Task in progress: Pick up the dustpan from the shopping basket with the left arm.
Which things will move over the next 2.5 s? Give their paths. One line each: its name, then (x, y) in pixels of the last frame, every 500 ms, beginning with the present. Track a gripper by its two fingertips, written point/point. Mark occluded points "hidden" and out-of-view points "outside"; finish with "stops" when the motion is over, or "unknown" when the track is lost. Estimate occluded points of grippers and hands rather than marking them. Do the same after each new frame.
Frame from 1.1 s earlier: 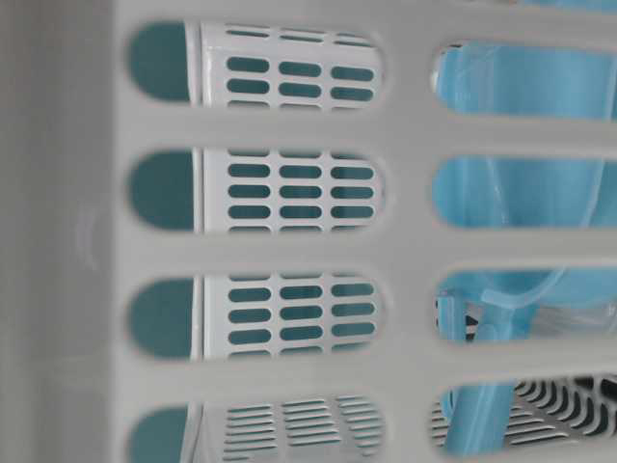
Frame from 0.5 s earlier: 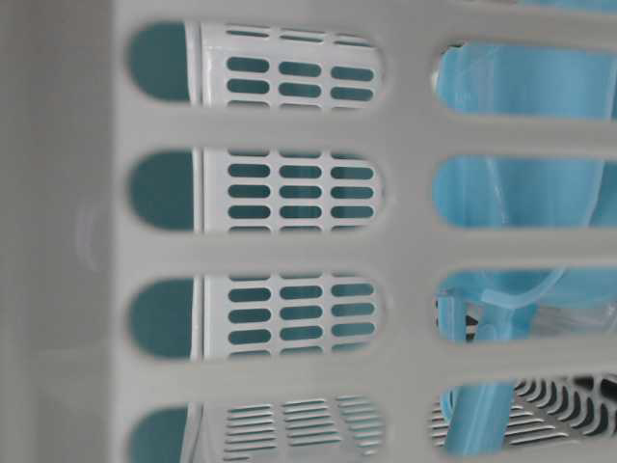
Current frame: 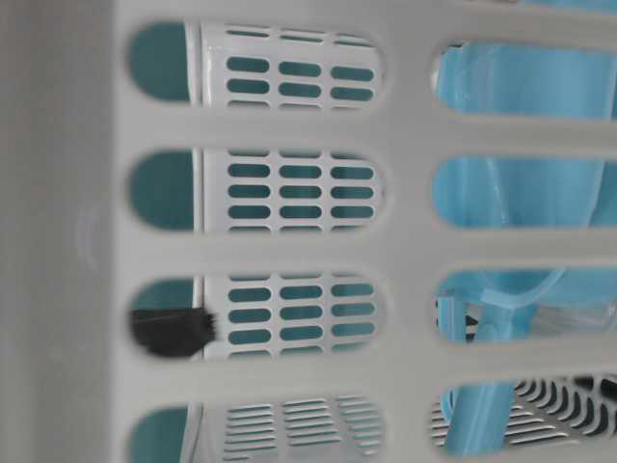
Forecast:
blue plastic dustpan: (530, 178) (530, 178) (531, 177) (469, 166) (157, 128) (90, 118)
black robot gripper: (214, 330)/(202, 316) (335, 352)/(316, 325) (513, 403)/(454, 364) (540, 422)/(511, 391) outside outside

